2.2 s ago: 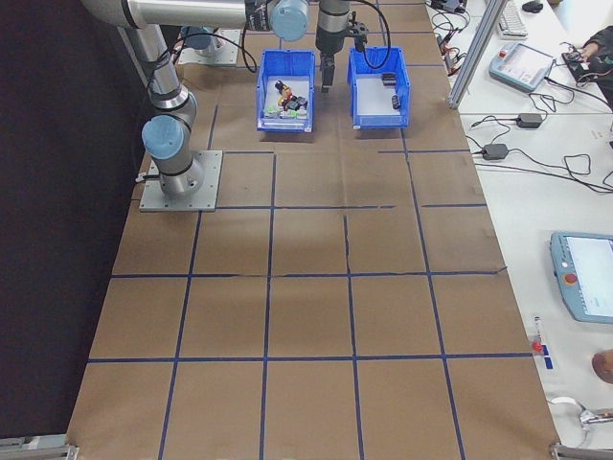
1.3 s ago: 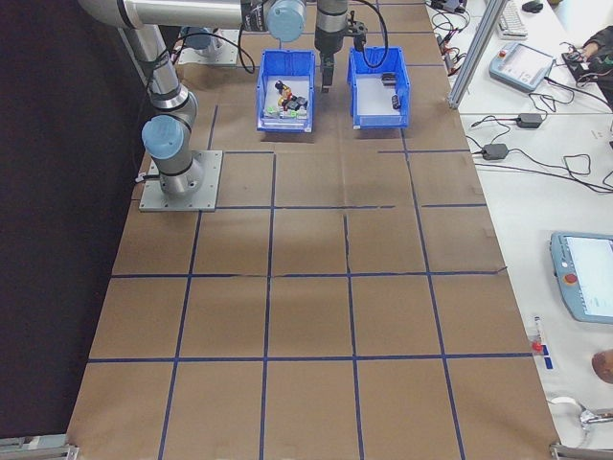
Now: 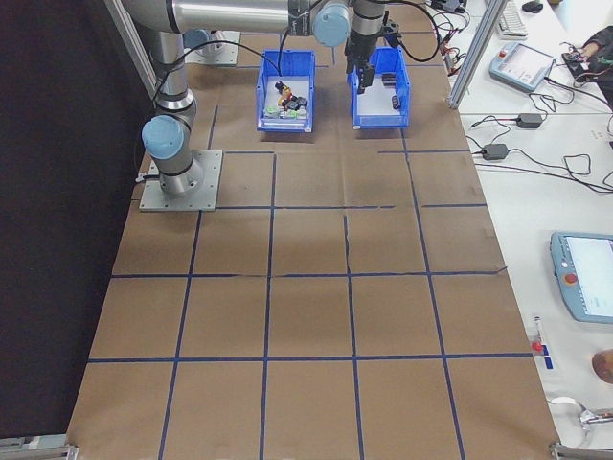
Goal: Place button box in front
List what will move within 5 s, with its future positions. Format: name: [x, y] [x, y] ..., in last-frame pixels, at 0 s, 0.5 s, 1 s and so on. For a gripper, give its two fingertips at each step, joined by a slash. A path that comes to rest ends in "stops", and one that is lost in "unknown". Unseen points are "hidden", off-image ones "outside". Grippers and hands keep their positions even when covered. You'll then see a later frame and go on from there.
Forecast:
blue bin with colorful buttons: [285, 91] [285, 91] [285, 91] [285, 91] [285, 91] [285, 91] [285, 91] [285, 91] [285, 91] [298, 72] [321, 58]
blue bin with two black parts: [378, 88] [378, 88] [378, 88] [378, 88] [378, 88] [378, 88] [378, 88] [383, 88] [391, 88] [404, 103] [406, 123]
robot's left gripper: outside [271, 7]/[291, 17] [262, 37]/[285, 40] [256, 52]/[279, 53] [253, 61]/[276, 63] [248, 69]/[269, 72] [252, 77]/[271, 79] [259, 84]/[267, 85] [264, 86]/[264, 86] [273, 72]/[273, 72] [294, 47]/[294, 47]
robot's right gripper: [350, 74]/[360, 94] [361, 75]/[383, 87] [363, 64]/[388, 70] [357, 52]/[382, 54] [345, 58]/[369, 58] [343, 72]/[366, 71] [352, 79]/[360, 79] [358, 81]/[358, 81] [366, 81]/[366, 81] [380, 91]/[380, 91] [382, 112]/[382, 112]

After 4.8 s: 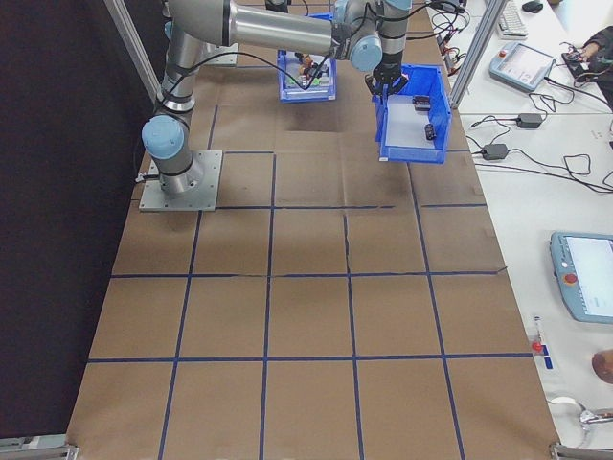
blue bin with colorful buttons: [307, 59] [340, 56] [373, 52] [381, 66] [388, 81] [391, 86] stops
blue bin with two black parts: [413, 114] [395, 136] [378, 158] [365, 159] [352, 160] [339, 152] [328, 140] [316, 127] [306, 117] [301, 109] [299, 101]
robot's left gripper: [284, 56]/[284, 56] [310, 41]/[310, 41] [347, 48]/[347, 48] [361, 66]/[366, 66] [358, 71]/[381, 70] [357, 59]/[380, 57] [356, 10]/[378, 12] outside outside outside outside
robot's right gripper: [383, 103]/[383, 103] [373, 129]/[373, 129] [346, 145]/[346, 145] [316, 151]/[316, 151] [310, 151]/[310, 151] [308, 149]/[308, 149] [295, 138]/[295, 138] [287, 117]/[287, 117] [279, 106]/[279, 106] [274, 99]/[274, 99] [272, 92]/[272, 92]

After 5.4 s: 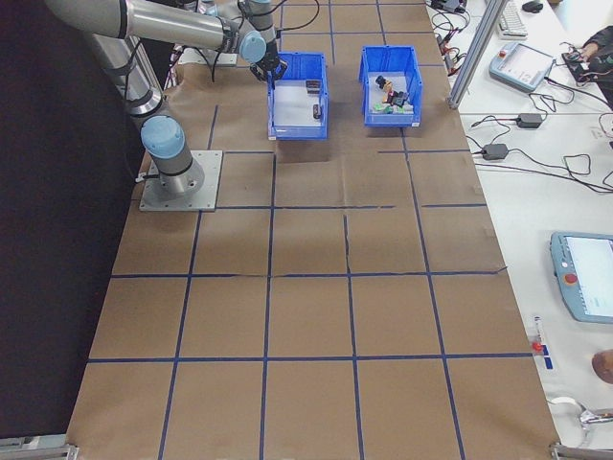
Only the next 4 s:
robot's right gripper: [273, 89]/[273, 89] [274, 94]/[274, 94] [264, 93]/[286, 91] [265, 91]/[288, 90] [277, 80]/[300, 81] [306, 71]/[329, 78] [332, 64]/[344, 81] [335, 74]/[337, 93] [339, 72]/[337, 92]

